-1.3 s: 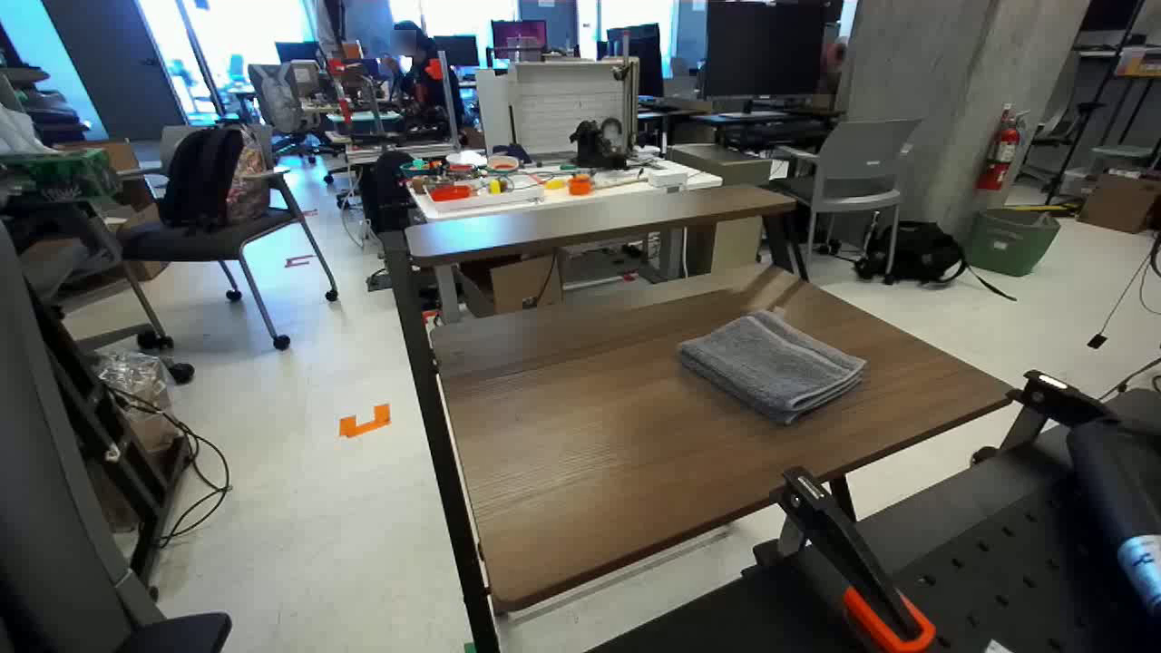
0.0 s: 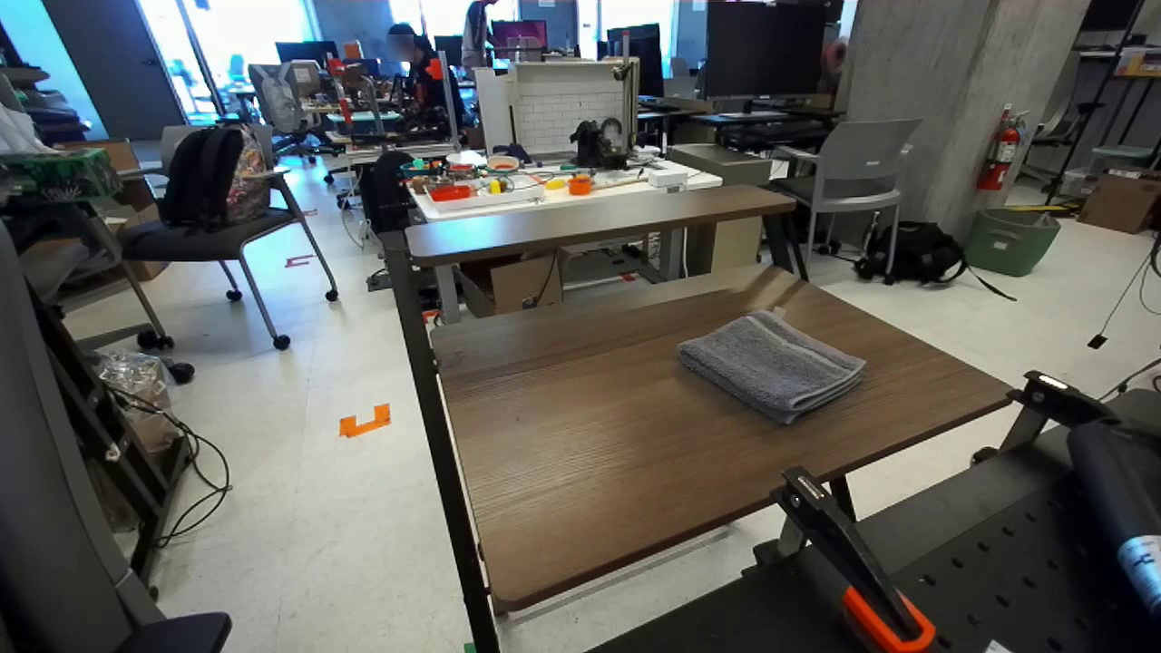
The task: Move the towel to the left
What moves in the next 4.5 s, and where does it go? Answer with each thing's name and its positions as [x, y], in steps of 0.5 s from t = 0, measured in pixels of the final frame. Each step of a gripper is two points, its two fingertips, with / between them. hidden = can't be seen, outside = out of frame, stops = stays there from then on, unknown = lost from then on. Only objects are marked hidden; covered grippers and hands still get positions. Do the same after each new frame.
folded gray towel: [771, 365] [771, 365] [771, 365] [771, 365] [771, 365] [771, 365] [771, 365] [728, 375] [672, 386] [633, 395]
gripper: outside [977, 78]/[880, 73] [922, 224]/[839, 229] [920, 243]/[839, 250] [893, 262]/[813, 268] [853, 316]/[780, 322] [832, 365]/[765, 374] [790, 375]/[724, 389] [725, 387]/[657, 404] [681, 396]/[610, 415]

